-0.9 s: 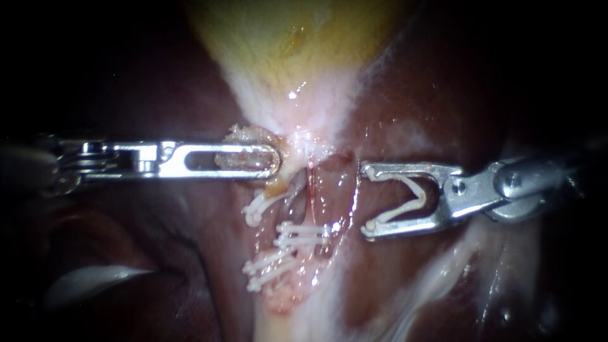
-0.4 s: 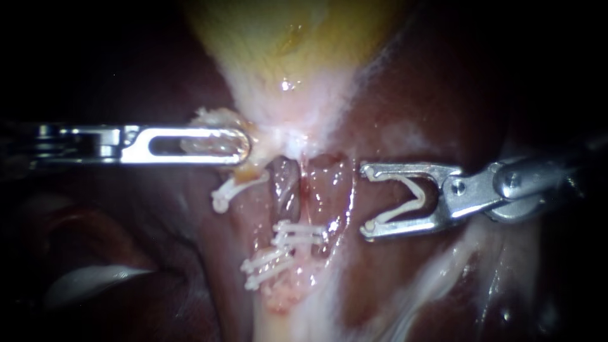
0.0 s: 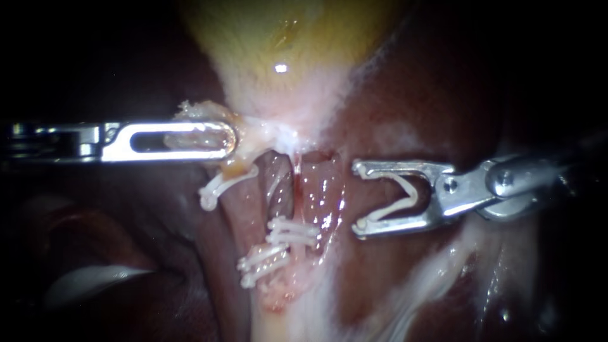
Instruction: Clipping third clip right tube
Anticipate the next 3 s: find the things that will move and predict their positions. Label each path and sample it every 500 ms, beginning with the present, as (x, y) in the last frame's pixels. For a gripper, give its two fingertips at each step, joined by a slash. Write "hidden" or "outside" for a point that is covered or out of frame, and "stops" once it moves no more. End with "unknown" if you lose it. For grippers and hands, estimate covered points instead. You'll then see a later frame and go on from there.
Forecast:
white surgical clip: (387, 199) (345, 194) (318, 194) (303, 193) stops
right gripper: (354, 166)/(355, 230) (320, 170)/(312, 221) (299, 172)/(283, 217) (280, 171)/(270, 214) (269, 175)/(269, 218) (261, 185)/(260, 205) (262, 190)/(262, 204)

